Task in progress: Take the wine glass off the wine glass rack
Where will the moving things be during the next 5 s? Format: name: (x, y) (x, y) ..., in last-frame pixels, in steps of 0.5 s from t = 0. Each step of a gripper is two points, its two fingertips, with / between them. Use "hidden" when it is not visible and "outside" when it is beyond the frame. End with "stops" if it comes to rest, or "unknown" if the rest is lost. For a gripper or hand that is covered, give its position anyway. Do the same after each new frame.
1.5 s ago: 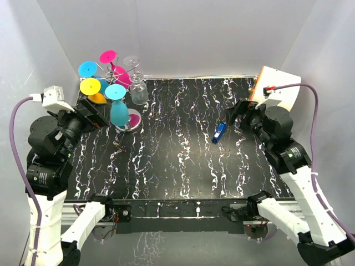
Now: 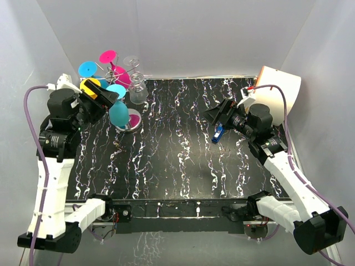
light blue wine glass: (118, 108) (118, 108) (118, 108) (118, 108) (120, 106) (119, 102) (112, 99) (109, 99) (110, 100) (115, 100) (118, 101)
yellow wine glass: (95, 99) (95, 99) (95, 99) (95, 99) (94, 99) (94, 99) (94, 99) (93, 99) (94, 100) (96, 104) (97, 105)
pink wine glass: (116, 70) (116, 70) (116, 70) (116, 70) (116, 70) (116, 70) (116, 70) (116, 70) (115, 71) (111, 73) (109, 74)
robot's left gripper: (104, 106)/(116, 94) (98, 104)/(111, 90) (81, 114)/(99, 99) (80, 117)/(99, 103) (78, 118)/(98, 104) stops
robot's right gripper: (202, 112)/(215, 115) (175, 111)/(185, 117) (125, 103)/(133, 110) (122, 92)/(126, 98) (121, 91)/(122, 93) (121, 91)/(121, 92) (118, 90)/(118, 90) (114, 93)/(114, 94) (115, 89)/(115, 90) (121, 91)/(121, 91) (125, 89)/(125, 90)

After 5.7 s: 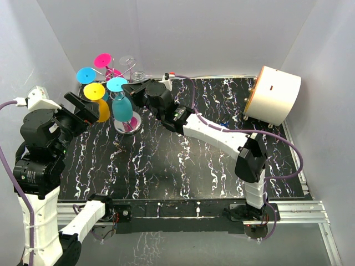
light blue wine glass: (121, 101) (128, 100) (134, 101) (155, 112) (181, 126) (168, 136) (160, 136) (150, 137) (127, 142) (103, 143) (80, 143)
robot's left gripper: (77, 117)/(96, 103) (77, 117)/(96, 103) (77, 117)/(97, 103) (78, 117)/(98, 103) (116, 114)/(131, 106) (136, 124)/(145, 116) (135, 132)/(143, 128) (135, 134)/(136, 133) (112, 143)/(113, 143) (89, 155)/(90, 154) (68, 148)/(68, 148)
robot's right gripper: (125, 86)/(125, 86) (129, 87)/(129, 88) (138, 88)/(138, 89) (153, 108)/(153, 109) (181, 144)/(181, 144) (182, 162)/(182, 162) (174, 156)/(173, 156) (167, 154)/(166, 153) (167, 172)/(166, 153) (163, 143)/(181, 130) (175, 136)/(194, 127)

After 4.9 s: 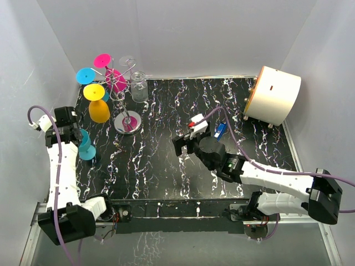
light blue wine glass: (83, 144) (76, 141) (75, 140) (74, 143) stops
robot's left gripper: (70, 149)/(70, 148) (63, 145)/(64, 144) (63, 146)/(64, 145) (58, 149)/(64, 141) (49, 136)/(63, 115) (58, 103)/(81, 91) (71, 91)/(95, 85) (76, 99)/(93, 83) (84, 110)/(93, 93) (87, 104)/(92, 92) (88, 100)/(91, 93)
robot's right gripper: (173, 138)/(192, 128) (179, 133)/(199, 125) (180, 133)/(199, 125) (179, 134)/(198, 126) (178, 136)/(197, 128) (180, 124)/(200, 120) (191, 106)/(211, 105) (190, 105)/(209, 105) (190, 108)/(208, 108) stops

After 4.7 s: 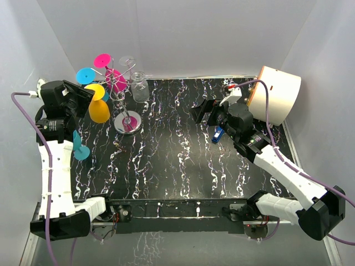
yellow wine glass: (98, 104) (98, 104) (98, 104) (93, 104) (90, 106) (88, 106) (84, 103) (93, 98) (94, 102) (89, 102) (103, 91)
robot's left gripper: (87, 102)/(92, 92) (88, 99)/(91, 93) (88, 100)/(90, 95) (88, 98)/(89, 96) (87, 95)/(87, 94) (85, 93)/(86, 92) (80, 90)/(81, 89) (90, 86)/(90, 85) (92, 91)/(92, 90) (85, 93)/(85, 93) (88, 84)/(88, 84)
robot's right gripper: (191, 108)/(209, 108) (191, 108)/(209, 108) (191, 108)/(209, 108) (191, 108)/(209, 108) (192, 108)/(210, 108) (193, 107)/(210, 108) (194, 108)/(212, 108) (194, 107)/(212, 108) (194, 107)/(212, 108) (193, 109)/(211, 108) (168, 116)/(178, 116)

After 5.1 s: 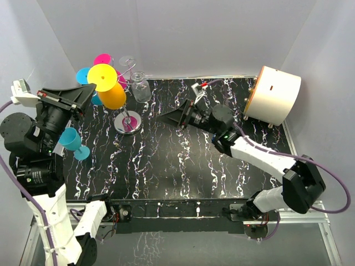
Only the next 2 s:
yellow wine glass: (108, 88) (126, 85) (135, 87) (147, 95) (192, 102)
robot's left gripper: (94, 83)/(94, 83) (106, 80)/(105, 79) (110, 82)/(109, 81) (119, 92)/(111, 84) (121, 116)/(118, 98)
robot's right gripper: (156, 117)/(161, 116) (142, 113)/(139, 111) (153, 99)/(152, 97) (158, 97)/(158, 97) (194, 103)/(194, 103)

